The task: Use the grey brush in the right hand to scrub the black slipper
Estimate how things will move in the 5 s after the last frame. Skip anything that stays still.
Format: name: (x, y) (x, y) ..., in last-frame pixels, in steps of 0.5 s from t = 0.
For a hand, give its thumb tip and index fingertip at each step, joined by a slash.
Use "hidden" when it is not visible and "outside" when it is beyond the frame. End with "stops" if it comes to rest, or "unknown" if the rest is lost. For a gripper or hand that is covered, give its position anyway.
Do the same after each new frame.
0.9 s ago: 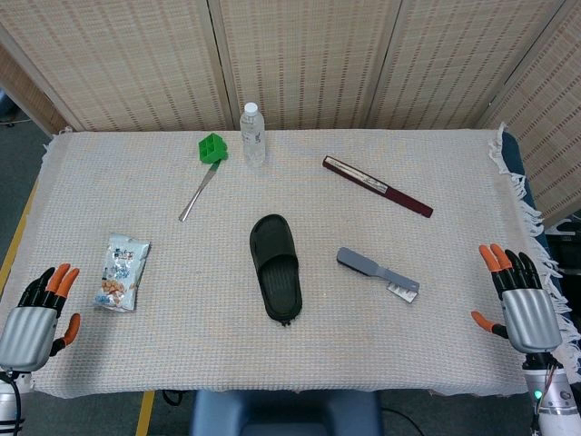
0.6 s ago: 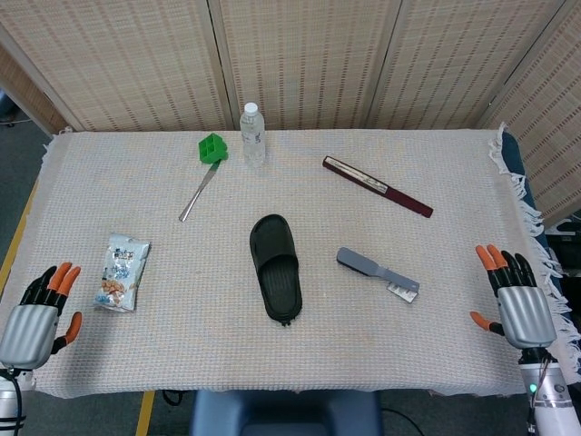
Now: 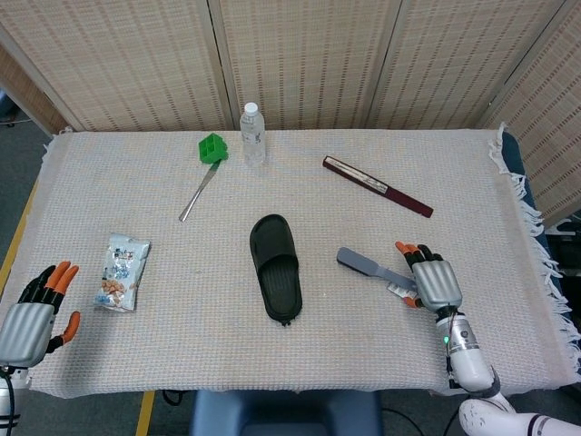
grey brush: (377, 270) (377, 270) (377, 270) (378, 267) (380, 257) (359, 249) (325, 242) (306, 242) (300, 244) stops
right robot hand: (404, 299)/(397, 243) (387, 291)/(382, 262) (386, 282)/(385, 264) (391, 276)/(389, 261) (393, 267)/(390, 252) (373, 260)/(368, 244) (340, 253)/(333, 235) (322, 253)/(314, 234) (317, 254)/(309, 235) stops

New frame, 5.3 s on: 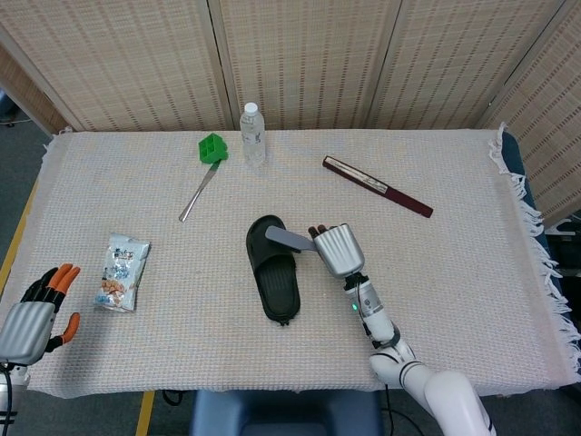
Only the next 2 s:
grey brush: (305, 244) (296, 243) (340, 248) (393, 270) (399, 275)
left robot hand: (76, 314)/(78, 268) (72, 315)/(73, 269) (78, 317)/(81, 272) (88, 320)/(93, 275) (84, 319)/(89, 273)
right robot hand: (320, 253)/(312, 234) (312, 252)/(303, 233) (357, 258)/(350, 240) (408, 279)/(402, 261) (413, 285)/(398, 243)

